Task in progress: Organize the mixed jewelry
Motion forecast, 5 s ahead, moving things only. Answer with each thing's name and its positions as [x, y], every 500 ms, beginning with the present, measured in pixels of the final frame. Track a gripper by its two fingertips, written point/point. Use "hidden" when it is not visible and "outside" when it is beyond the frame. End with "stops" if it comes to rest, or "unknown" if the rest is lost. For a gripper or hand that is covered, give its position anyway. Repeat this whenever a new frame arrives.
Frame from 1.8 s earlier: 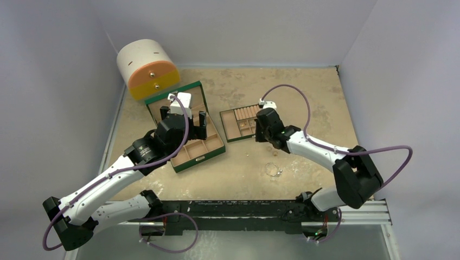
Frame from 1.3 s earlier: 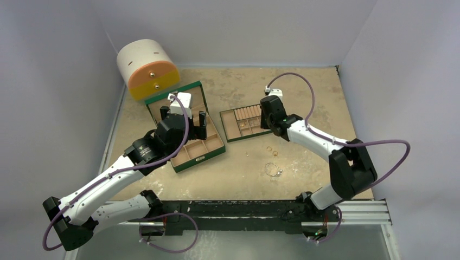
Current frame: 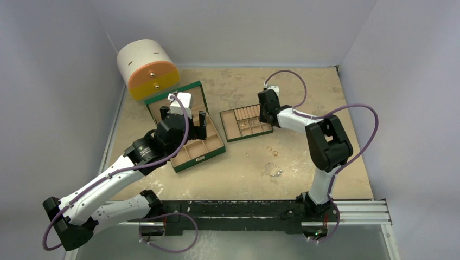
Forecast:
robot's right gripper: [265, 117]/[266, 117] [263, 115]/[266, 116] [250, 135]/[253, 134] [248, 148]/[252, 147] [245, 155]/[249, 154] [245, 154]/[248, 153] [246, 152]/[246, 152] [248, 153]/[248, 153] [253, 137]/[253, 137] [263, 118]/[263, 118] [264, 119]/[264, 119]

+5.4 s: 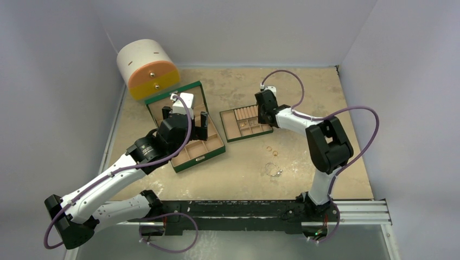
robot's left gripper: [182, 119]/[206, 123] [182, 119]/[206, 123] [182, 119]/[206, 123] [182, 119]/[206, 123] [182, 119]/[206, 123] [182, 118]/[206, 122] [181, 119]/[206, 123] [181, 119]/[206, 123] [182, 119]/[207, 123] [201, 128]/[221, 130] [219, 150]/[231, 148]
robot's right gripper: [264, 119]/[264, 119] [263, 118]/[265, 118] [265, 116]/[267, 116] [271, 134]/[273, 135] [271, 143]/[273, 144] [270, 147]/[273, 147] [269, 147]/[270, 147] [268, 148]/[268, 148] [265, 149]/[265, 149] [253, 148]/[253, 148] [244, 146]/[244, 146]

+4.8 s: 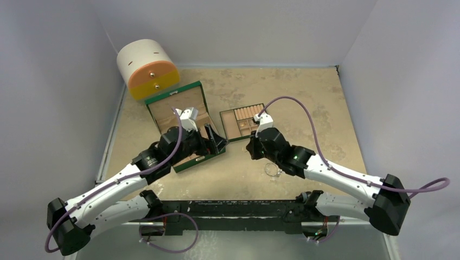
gold ring: hidden [238, 152] [236, 153] [234, 154] [234, 155] [234, 156] [234, 156] [232, 158] [230, 160] stops
robot's left gripper: [212, 141]/[228, 141] [226, 153]/[232, 151] [230, 154]/[233, 152] [231, 154]/[233, 153] [232, 154]/[233, 154] [232, 154]/[232, 154] [233, 154]/[233, 154] [232, 154]/[232, 154] [228, 159]/[228, 159] stops
robot's right gripper: [247, 147]/[247, 147] [242, 147]/[242, 147] [238, 151]/[238, 151] [235, 152]/[235, 152] [235, 153]/[235, 153] [234, 154]/[235, 153] [235, 158]/[239, 154] [235, 163]/[238, 159] [232, 163]/[233, 158] stops

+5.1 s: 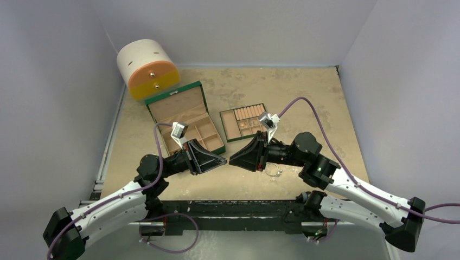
gold ring: [228, 162] [228, 161] [228, 159] [230, 151] hidden hidden hidden hidden hidden hidden hidden
robot's left gripper: [226, 160]/[226, 160] [226, 160]/[226, 160] [226, 159]/[226, 159] [219, 148]/[221, 150] [193, 131]/[203, 133] [175, 129]/[188, 131] [168, 129]/[182, 130] stops
robot's right gripper: [229, 161]/[230, 158] [229, 161]/[229, 159] [229, 159]/[229, 159] [233, 148]/[233, 148] [245, 124]/[245, 124] [248, 113]/[248, 113] [250, 111]/[250, 111] [249, 113]/[249, 113] [249, 112]/[249, 112] [248, 112]/[249, 112] [247, 105]/[253, 104]

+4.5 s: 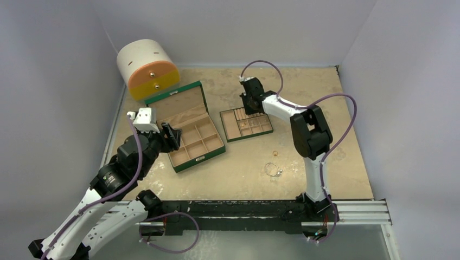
gold ring: [275, 153] [275, 153] [275, 153] [275, 153] hidden hidden hidden hidden hidden hidden [231, 163]
robot's left gripper: [166, 129]/[180, 129] [166, 129]/[180, 129] [166, 129]/[180, 130] [167, 129]/[181, 129] [167, 129]/[181, 130] [167, 129]/[181, 129] [167, 129]/[181, 129] [167, 129]/[181, 129] [167, 129]/[181, 129] [183, 133]/[196, 136] [210, 152]/[219, 155]
robot's right gripper: [248, 112]/[249, 112] [247, 105]/[253, 104] [260, 119]/[266, 118] [273, 141]/[280, 142] [274, 151]/[279, 153] [275, 151]/[279, 154] [275, 153]/[279, 156] [277, 154]/[277, 154] [275, 150]/[275, 150] [263, 144]/[263, 144] [236, 155]/[236, 155]

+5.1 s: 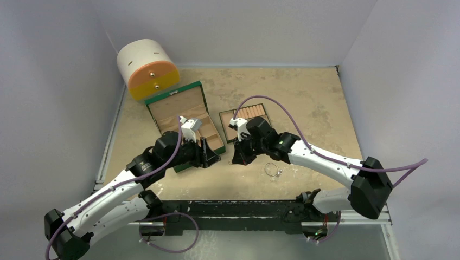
gold ring: [231, 163] [226, 170] [226, 171] [226, 171] [229, 168] [232, 164] stops
robot's left gripper: [212, 155]/[220, 158] [220, 164]/[225, 167] [222, 168]/[226, 170] [225, 170]/[225, 170] [226, 167]/[227, 168] [230, 162]/[230, 163] stops
robot's right gripper: [233, 161]/[233, 161] [228, 168]/[228, 168] [227, 169]/[227, 169] [227, 169]/[227, 169] [229, 169]/[232, 164] [235, 169]/[238, 159] [234, 163]/[235, 154] [233, 161]/[233, 154] stops

